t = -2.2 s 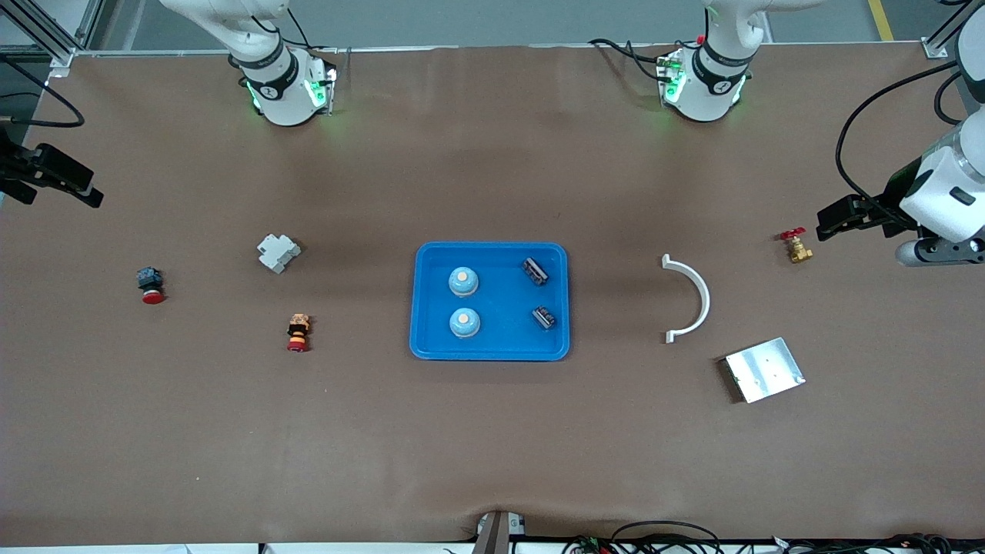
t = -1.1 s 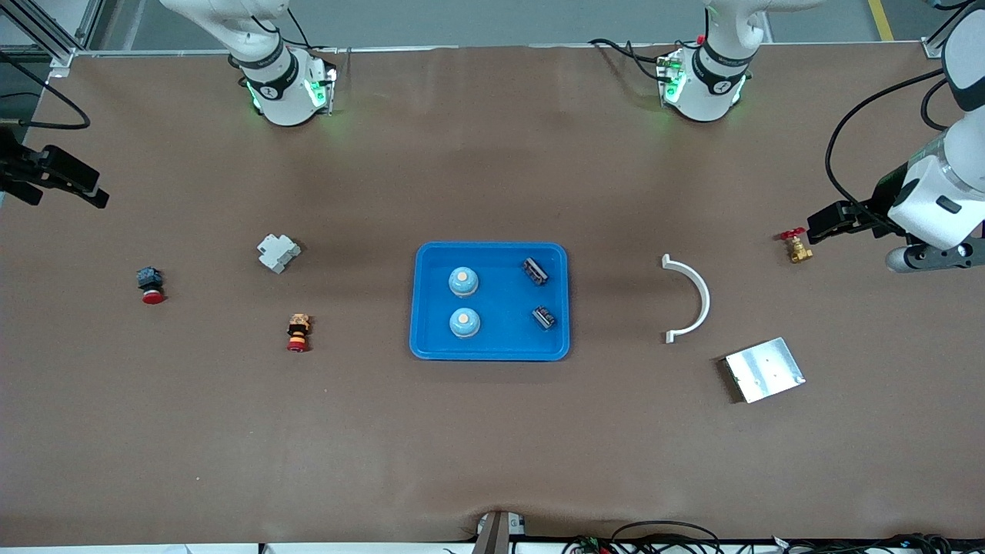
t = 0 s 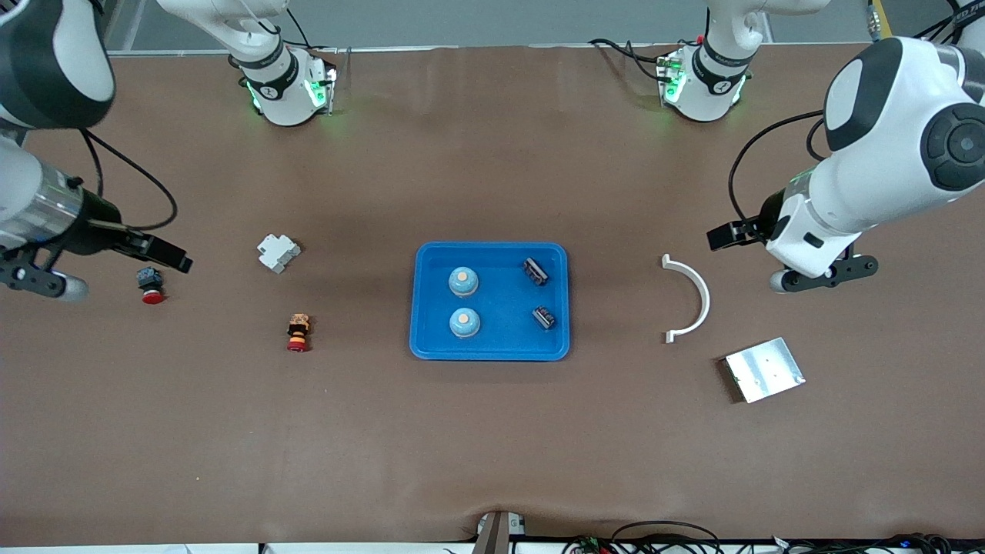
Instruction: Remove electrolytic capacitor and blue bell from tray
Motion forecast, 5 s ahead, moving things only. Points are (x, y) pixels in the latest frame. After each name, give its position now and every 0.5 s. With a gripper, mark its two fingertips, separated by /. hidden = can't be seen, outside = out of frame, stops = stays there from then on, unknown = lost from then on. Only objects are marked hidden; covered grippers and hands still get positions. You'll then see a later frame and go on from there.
robot's left gripper: (713, 246)/(765, 235) (674, 260)/(723, 250) (615, 273)/(660, 255) (580, 290)/(618, 264) (561, 313)/(594, 284) (545, 324)/(575, 294) (537, 332)/(564, 302) (527, 331)/(553, 302) stops
robot's right gripper: (140, 253)/(188, 267) (232, 276)/(274, 297) (306, 279)/(343, 306) (361, 285)/(395, 313) (398, 286)/(431, 313) (423, 292)/(454, 318) (435, 296)/(465, 323) (444, 298)/(473, 324) (450, 301)/(479, 327) stops

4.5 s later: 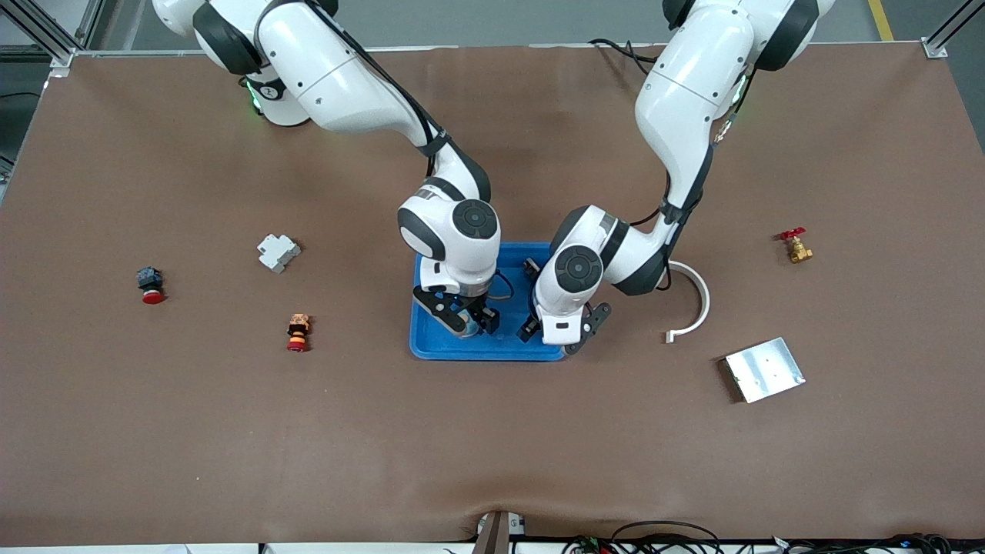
blue bell: (465, 322) (465, 322) (465, 322) (462, 323) (446, 325) (420, 324) (341, 313) (272, 300) (209, 284) (161, 263) (149, 246)
black electrolytic capacitor: hidden hidden hidden hidden hidden (558, 333) (595, 320) (646, 300) (707, 283) (752, 280) (755, 284)
robot's left gripper: (527, 332)/(553, 303) (527, 331)/(552, 303) (533, 328)/(549, 310) (537, 326)/(547, 316) (535, 333)/(544, 323) (555, 337)/(565, 326) (590, 318)/(603, 309) (648, 301)/(664, 295) (709, 288)/(725, 284) (753, 283)/(769, 282) (746, 292)/(761, 292)
robot's right gripper: (451, 306)/(480, 331) (449, 309)/(479, 332) (449, 311)/(476, 332) (451, 316)/(472, 332) (438, 319)/(459, 337) (397, 311)/(422, 328) (324, 306)/(354, 319) (253, 290)/(284, 299) (200, 278)/(233, 283) (140, 259)/(173, 260) (140, 245)/(171, 245)

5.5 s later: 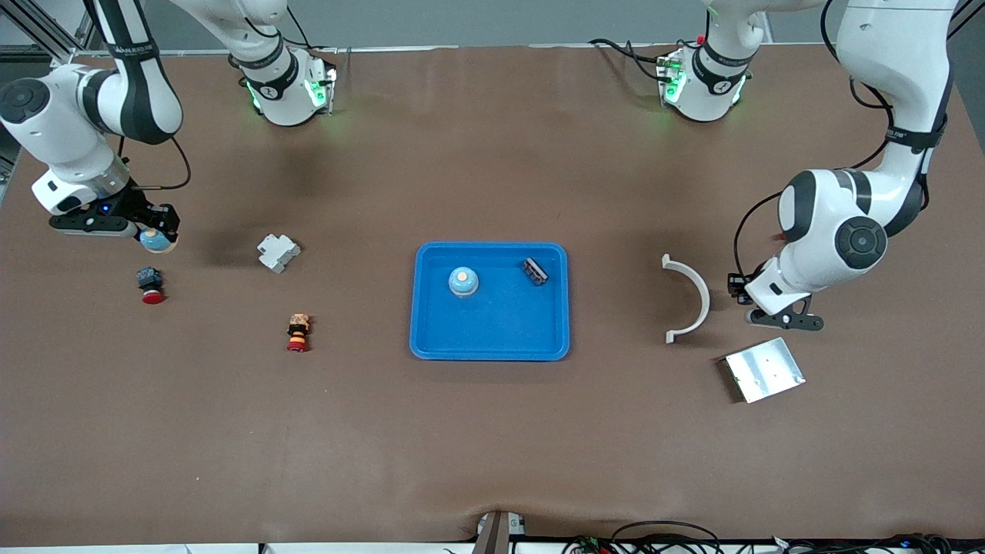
blue bell: (155, 239) (162, 234) (169, 235) (178, 239) (184, 243) (189, 247) (195, 250) (199, 253) (208, 256) stops
robot's left gripper: (735, 294)/(750, 296) (729, 295)/(744, 298) (724, 303)/(738, 305) (721, 303)/(735, 305) (719, 302)/(738, 306) (712, 300)/(750, 307) (717, 299)/(757, 306) (719, 296)/(762, 301) (686, 298)/(731, 293) (632, 301)/(672, 282) (580, 300)/(616, 277)
robot's right gripper: (142, 237)/(172, 239) (148, 232)/(176, 234) (156, 232)/(182, 235) (162, 239)/(188, 242) (170, 240)/(195, 244) (176, 245)/(201, 249) (181, 248)/(206, 252) (184, 250)/(210, 254) (190, 256)/(226, 259) (196, 274)/(235, 274) (201, 277)/(241, 277)

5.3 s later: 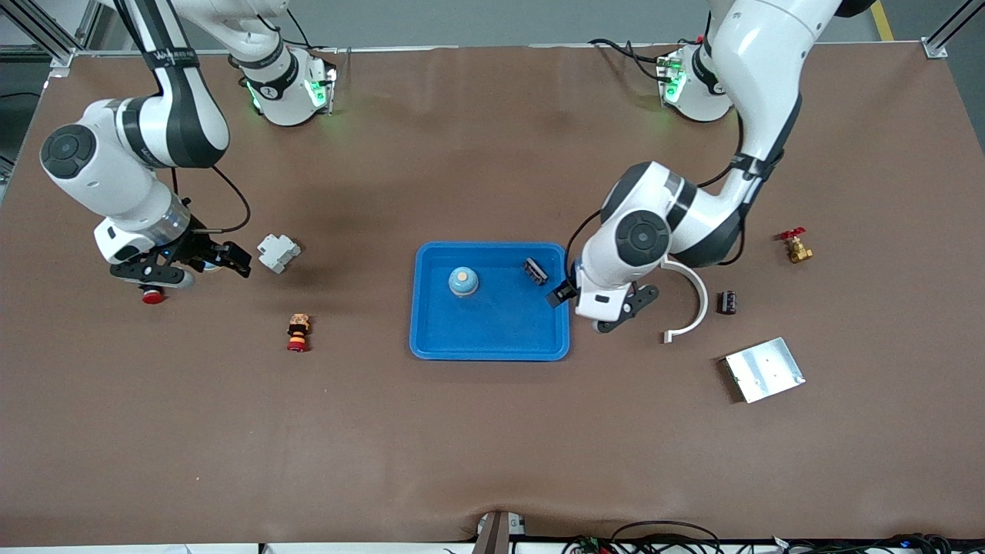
black electrolytic capacitor: (534, 271) (534, 271) (534, 271) hidden hidden hidden hidden hidden hidden (569, 302) (595, 303)
robot's left gripper: (557, 297)/(591, 273) (531, 301)/(562, 275) (529, 305)/(559, 279) (522, 299)/(551, 273) (520, 295)/(548, 269) (517, 292)/(545, 265) (517, 290)/(542, 264) (524, 283)/(533, 274) (532, 291)/(541, 282) (567, 297)/(579, 290) (604, 301)/(617, 298)
robot's right gripper: (204, 268)/(246, 273) (220, 269)/(261, 279) (208, 271)/(257, 277) (236, 268)/(282, 285) (242, 269)/(276, 295) (313, 261)/(344, 291) (381, 249)/(411, 277) (419, 250)/(448, 277) (435, 262)/(461, 289) (440, 266)/(464, 294) (441, 269)/(466, 297)

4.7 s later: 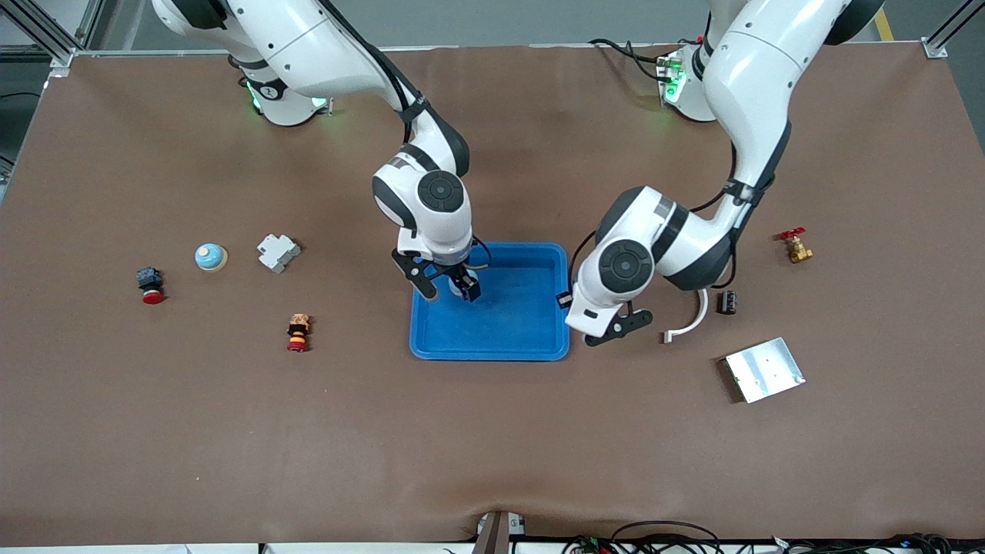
blue bell: (463, 280) (463, 280) (463, 282) (463, 284) (462, 287) (460, 291) (441, 300) (397, 307) (335, 299) (263, 292) (215, 291)
black electrolytic capacitor: (569, 302) (608, 303) (627, 299) (645, 295) (655, 293) (655, 296) (653, 299) (653, 302) (653, 302) (657, 304) (661, 305)
robot's left gripper: (576, 297)/(589, 292) (617, 302)/(630, 300) (645, 298)/(659, 297) (656, 296)/(670, 296) (668, 298)/(682, 298) (663, 301)/(676, 302) (658, 303)/(671, 304) (655, 306)/(668, 307) (654, 306)/(669, 307) (646, 308)/(681, 309) (656, 309)/(698, 309)
robot's right gripper: (441, 268)/(465, 296) (442, 270)/(467, 298) (448, 272)/(471, 300) (454, 272)/(477, 300) (455, 274)/(476, 300) (458, 279)/(474, 299) (437, 288)/(455, 309) (383, 293)/(404, 314) (328, 289)/(352, 306) (245, 283)/(271, 294) (202, 287)/(228, 294)

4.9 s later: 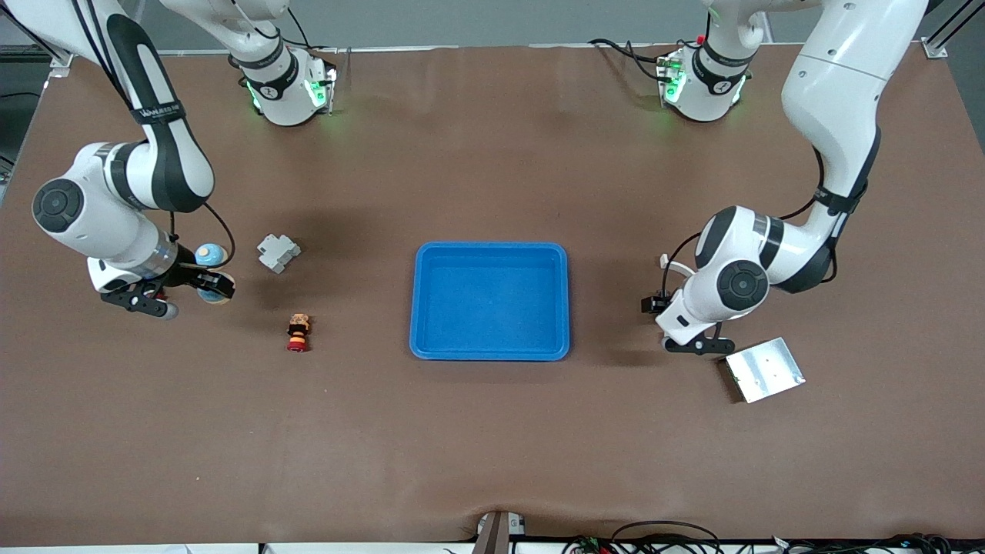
blue bell: (214, 289) (217, 296) (229, 305) (241, 310) (255, 312) (262, 312) stops
robot's left gripper: (652, 310)/(693, 310) (684, 305)/(727, 303) (727, 284)/(772, 283) (738, 274)/(784, 272) (763, 261)/(810, 261) (772, 255)/(821, 253) (800, 246)/(852, 243) (815, 243)/(869, 239) (840, 247)/(896, 242) (852, 252)/(910, 247) (849, 256)/(909, 251)
robot's right gripper: (203, 286)/(229, 293) (206, 292)/(232, 299) (218, 302)/(243, 309) (228, 309)/(253, 316) (241, 309)/(265, 316) (252, 309)/(275, 316) (252, 309)/(276, 316) (248, 308)/(278, 317) (241, 307)/(275, 317) (215, 302)/(252, 313) (171, 304)/(214, 313)

